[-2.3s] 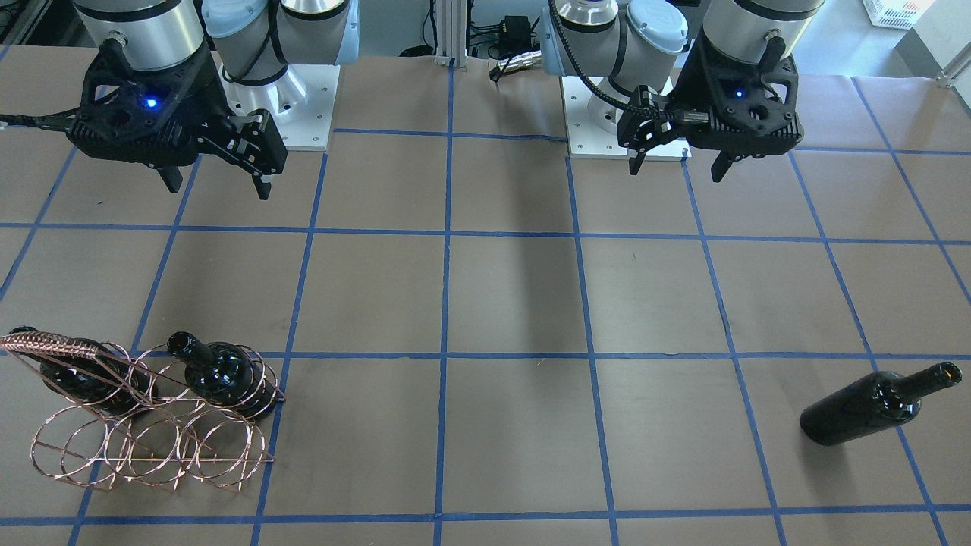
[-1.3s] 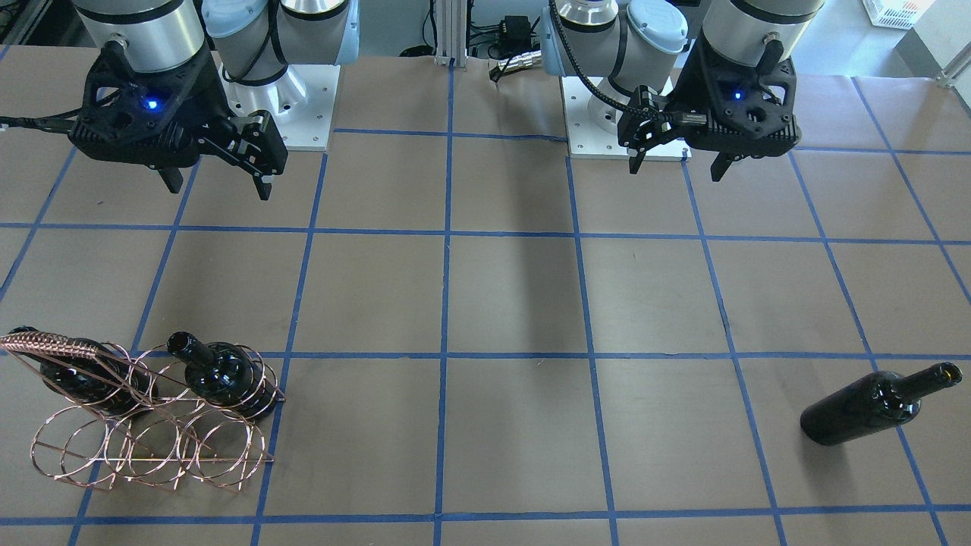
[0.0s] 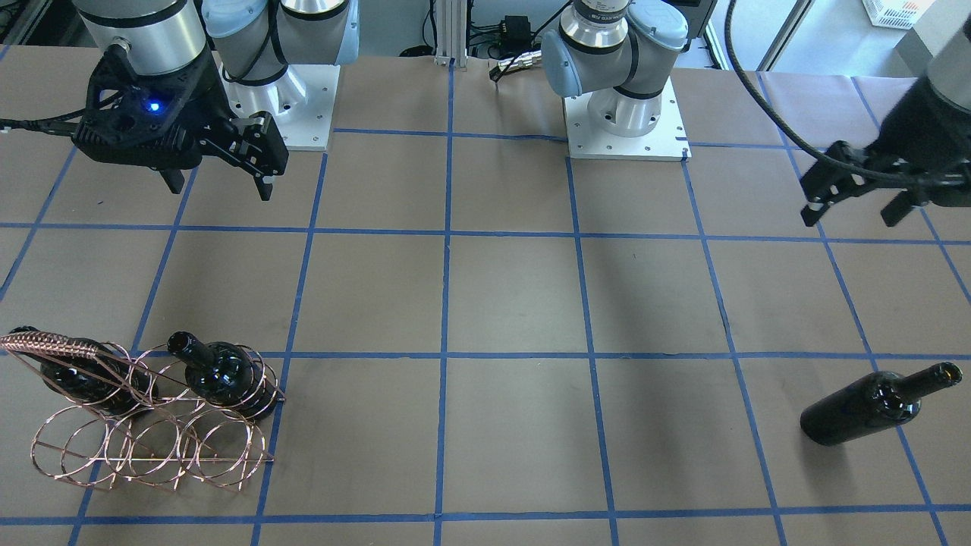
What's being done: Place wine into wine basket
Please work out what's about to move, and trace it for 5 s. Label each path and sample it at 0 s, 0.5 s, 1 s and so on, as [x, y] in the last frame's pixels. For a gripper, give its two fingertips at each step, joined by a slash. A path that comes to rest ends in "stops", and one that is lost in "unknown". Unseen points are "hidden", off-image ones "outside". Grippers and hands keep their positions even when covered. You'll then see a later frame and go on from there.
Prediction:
dark wine bottle: [872, 406] [872, 406] [872, 406] [872, 406] [872, 406] [872, 406] [871, 406] [870, 405] [824, 392] [758, 373] [659, 347]
robot's left gripper: [878, 218]/[804, 219] [967, 289]/[899, 296] outside/[909, 358] [961, 382]/[901, 389] [952, 388]/[898, 393] [943, 388]/[898, 393] [934, 390]/[901, 393] [925, 389]/[904, 391] [919, 378]/[897, 380] [820, 355]/[797, 358] [694, 320]/[670, 324]

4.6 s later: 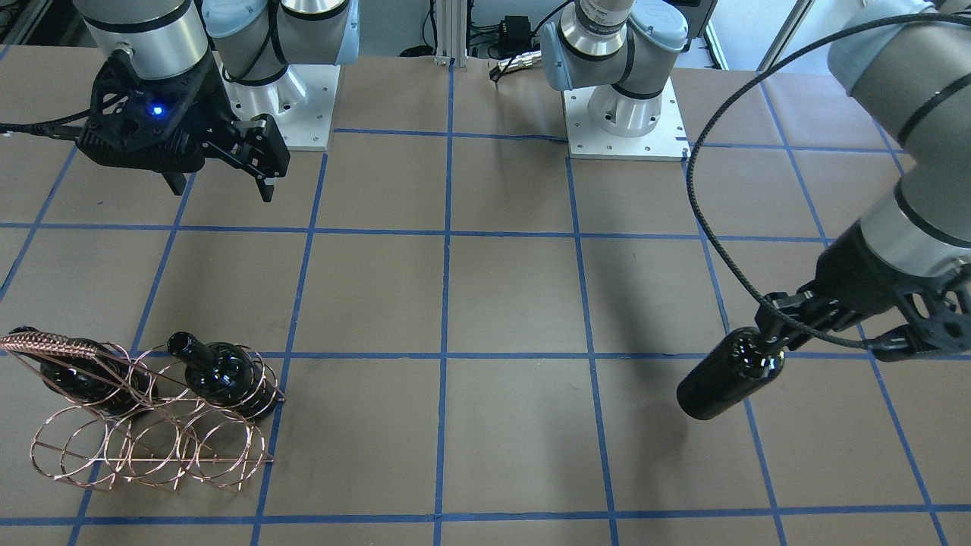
dark wine bottle: [739, 367] [626, 339] [562, 316] [531, 295] [527, 281] [524, 279] stops
robot's left gripper: [787, 343]/[764, 346] [661, 313]/[638, 316] [573, 291]/[550, 292] [556, 272]/[534, 273] [553, 259]/[531, 260] [547, 259]/[525, 259] [547, 257]/[524, 257] [576, 231]/[514, 233] [649, 232]/[579, 237] [778, 235]/[705, 245] [786, 228]/[715, 238]
robot's right gripper: [266, 199]/[185, 192] [266, 198]/[185, 191] [266, 198]/[185, 192] [266, 199]/[185, 192] [266, 198]/[184, 191] [266, 199]/[184, 192] [266, 199]/[184, 192] [267, 199]/[186, 192] [266, 200]/[185, 193] [290, 203]/[209, 199] [397, 221]/[321, 213]

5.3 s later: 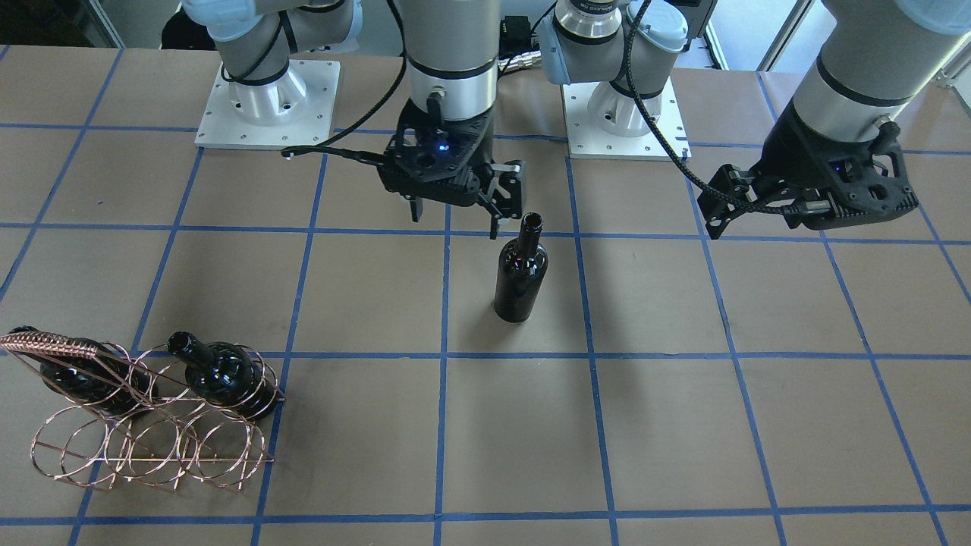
robot's right gripper: [487, 237]/[417, 221] [542, 251]/[476, 231] [549, 251]/[491, 236] [544, 251]/[493, 238] [536, 249]/[514, 244] [513, 245]/[511, 245] [405, 222]/[403, 222] [406, 214]/[400, 212] [534, 247]/[489, 233] [550, 251]/[503, 238] [549, 252]/[506, 241]

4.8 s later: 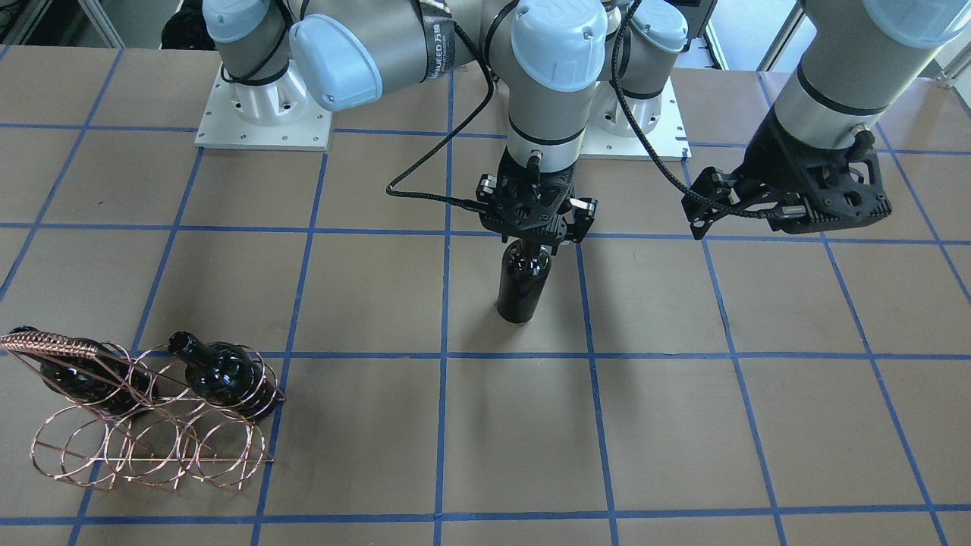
dark wine bottle: [523, 276] [523, 276] [523, 276] [524, 276] [525, 276] [526, 276] [526, 276] [498, 269] [444, 255] [390, 241] [295, 242]
robot's left gripper: [768, 225]/[698, 234] [767, 225]/[697, 234] [767, 225]/[697, 233] [767, 224]/[697, 233] [767, 224]/[697, 233] [767, 225]/[697, 233] [767, 224]/[697, 233] [767, 225]/[697, 233] [766, 225]/[696, 233] [753, 224]/[684, 231] [728, 223]/[660, 225]
robot's right gripper: [551, 252]/[506, 240] [546, 252]/[508, 243] [541, 251]/[518, 246] [535, 249]/[524, 246] [539, 251]/[520, 247] [555, 251]/[502, 239] [549, 249]/[512, 241] [543, 247]/[522, 242] [514, 238]/[492, 232] [399, 205]/[373, 201] [251, 178]/[224, 177]

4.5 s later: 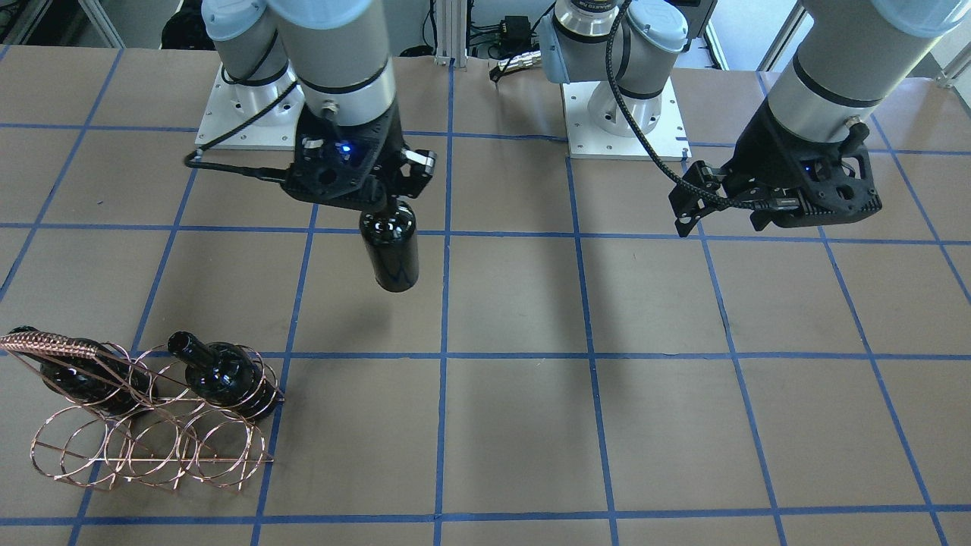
dark wine bottle: [390, 241] [294, 242] [197, 244] [135, 264] [112, 305] [104, 330] [113, 337] [122, 344] [132, 349] [142, 354] [152, 358]
robot's left gripper: [752, 224]/[683, 231] [728, 223]/[660, 224] [723, 218]/[651, 220] [723, 217]/[651, 219] [723, 216]/[650, 219] [722, 217]/[650, 219] [722, 217]/[650, 219] [710, 213]/[637, 214] [709, 203]/[634, 202] stops
robot's right gripper: [397, 205]/[372, 201] [250, 178]/[222, 177] [151, 184]/[120, 185] [101, 223]/[66, 224] [82, 264]/[45, 265] [66, 297]/[30, 299] [78, 304]/[44, 306] [88, 301]/[55, 303] [97, 306]/[65, 309] [117, 315]/[86, 318] [125, 321]/[95, 325]

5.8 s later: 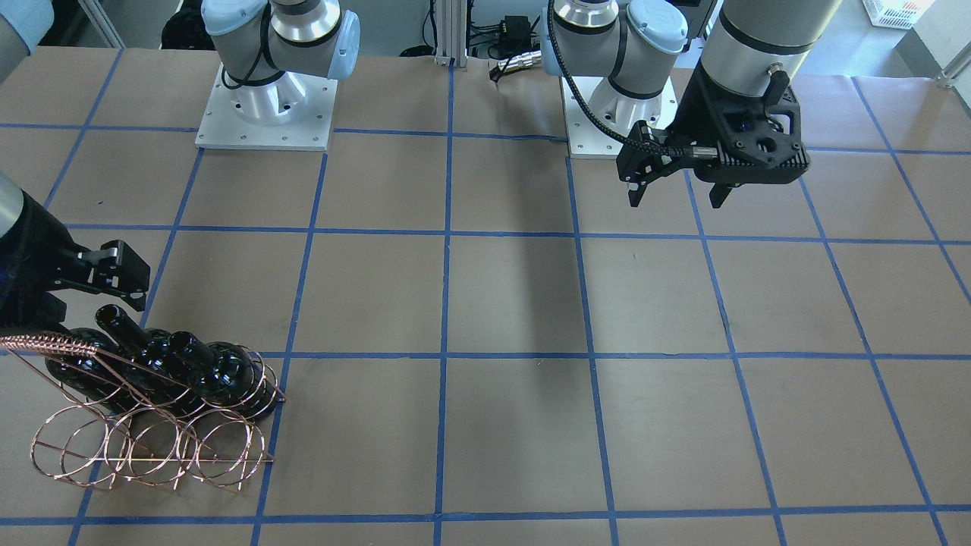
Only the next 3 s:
robot's left gripper: [709, 202]/[635, 202] [709, 203]/[635, 202] [708, 202]/[635, 202] [708, 202]/[634, 202] [706, 202]/[632, 202] [709, 189]/[634, 188] [710, 183]/[635, 182]
robot's right gripper: [137, 304]/[62, 313] [139, 231]/[46, 237] [177, 160]/[84, 159] [194, 145]/[103, 138] [207, 145]/[117, 137] [233, 167]/[143, 160] [235, 170]/[146, 164]

